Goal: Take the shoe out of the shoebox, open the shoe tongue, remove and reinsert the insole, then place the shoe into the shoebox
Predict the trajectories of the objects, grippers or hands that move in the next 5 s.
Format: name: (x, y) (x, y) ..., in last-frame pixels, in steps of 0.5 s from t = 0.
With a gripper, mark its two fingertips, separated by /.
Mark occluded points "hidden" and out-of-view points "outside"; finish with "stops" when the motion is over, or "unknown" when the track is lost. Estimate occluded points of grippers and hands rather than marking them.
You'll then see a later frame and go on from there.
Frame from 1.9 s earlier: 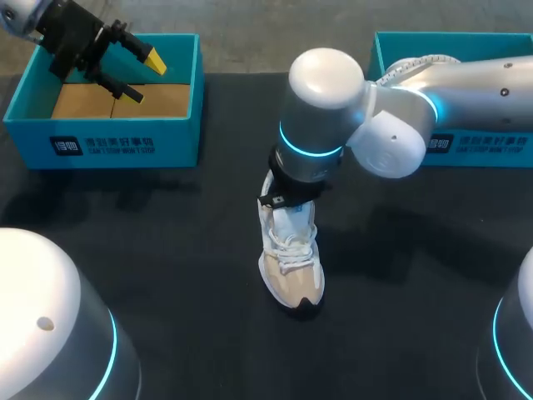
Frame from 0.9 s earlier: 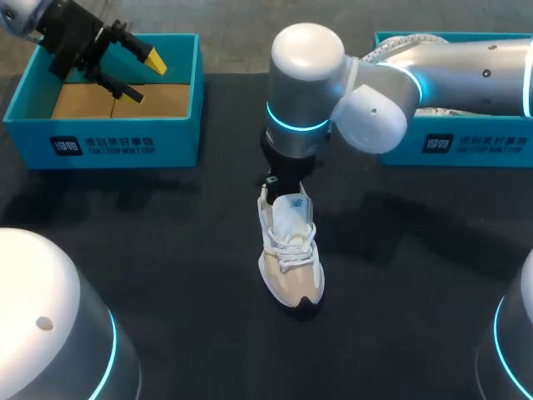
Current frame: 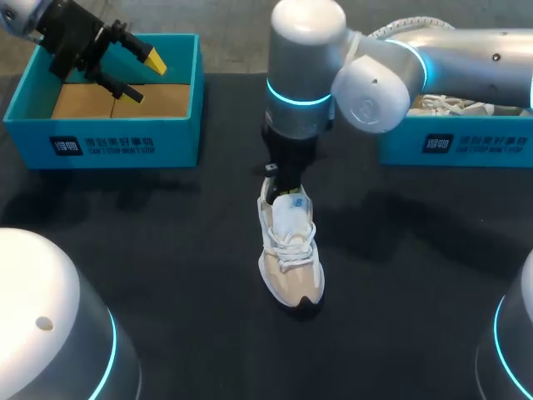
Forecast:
robot's right gripper: (285, 196)/(285, 196) (290, 201)/(290, 201) (290, 202)/(290, 202) (289, 204)/(289, 204) (286, 213)/(291, 211) (275, 216)/(302, 207) (267, 216)/(308, 203) (269, 207)/(312, 195) (268, 197)/(313, 184) (268, 194)/(315, 182) (264, 200)/(310, 188)

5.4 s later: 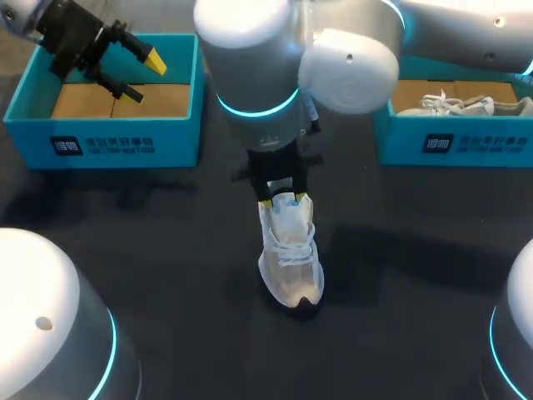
robot's right gripper: (273, 204)/(294, 199) (278, 213)/(297, 210) (285, 217)/(302, 214) (282, 218)/(297, 216) (283, 211)/(302, 208) (280, 212)/(300, 207) (264, 214)/(288, 195) (267, 218)/(282, 185) (276, 217)/(278, 175) stops

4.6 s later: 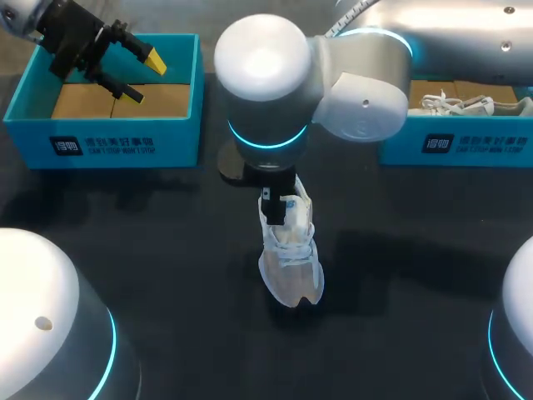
white and beige sneaker: (290, 238) (290, 238) (290, 238) (290, 238) (290, 238) (290, 238) (291, 242) (293, 219) (295, 196) (304, 157) (314, 113)
robot's right gripper: (278, 218)/(281, 175) (278, 215)/(280, 171) (285, 179)/(280, 138) (284, 175)/(279, 150) (285, 180)/(280, 158) (283, 186)/(279, 169) (282, 189)/(280, 178) (279, 181)/(278, 176) (279, 143)/(278, 137) (285, 88)/(284, 82) (290, 41)/(288, 34)

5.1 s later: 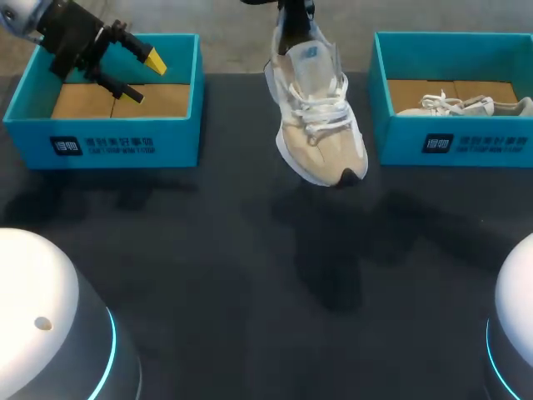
white and beige sneaker: (316, 104) (328, 98) (346, 89) (392, 69) (430, 57) (435, 54) (455, 46) (484, 37) (494, 27) (491, 23) (477, 20)
robot's right gripper: (292, 39)/(290, 32) (292, 39)/(290, 32) (326, 24)/(324, 17) (380, 7)/(379, 1) outside outside outside outside outside outside outside

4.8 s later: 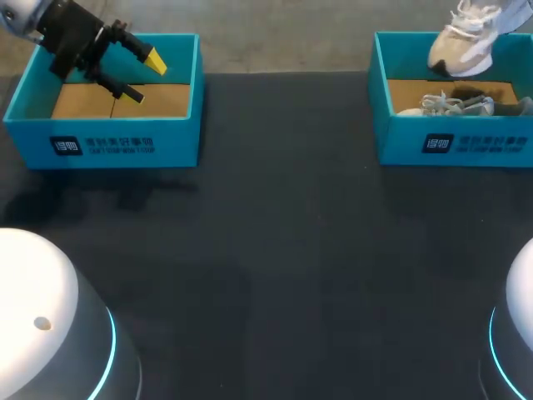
white and beige sneaker: (482, 23) (468, 14) (465, 9) (462, 3) (462, 3) (462, 10) (462, 25) (461, 42) (460, 51) (460, 60) (460, 63)
robot's right gripper: outside outside outside outside outside outside (531, 20)/outside (527, 37)/outside (525, 49)/(531, 48) (523, 59)/(530, 58) (523, 61)/(530, 60)

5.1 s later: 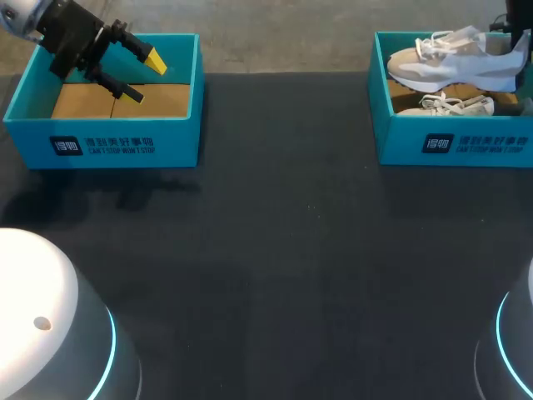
white and beige sneaker: (460, 63) (460, 62) (458, 62) (457, 68) (457, 74) (457, 78) (457, 82) stops
robot's right gripper: (523, 61)/(530, 60) (524, 60)/(530, 59) (519, 60)/(526, 59) (518, 66)/(524, 65) (519, 73)/(525, 72) (518, 80)/(524, 79) (516, 85)/(522, 84) (510, 85)/(524, 83) (508, 71)/(524, 69) (509, 44)/(529, 44) (507, 41)/outside

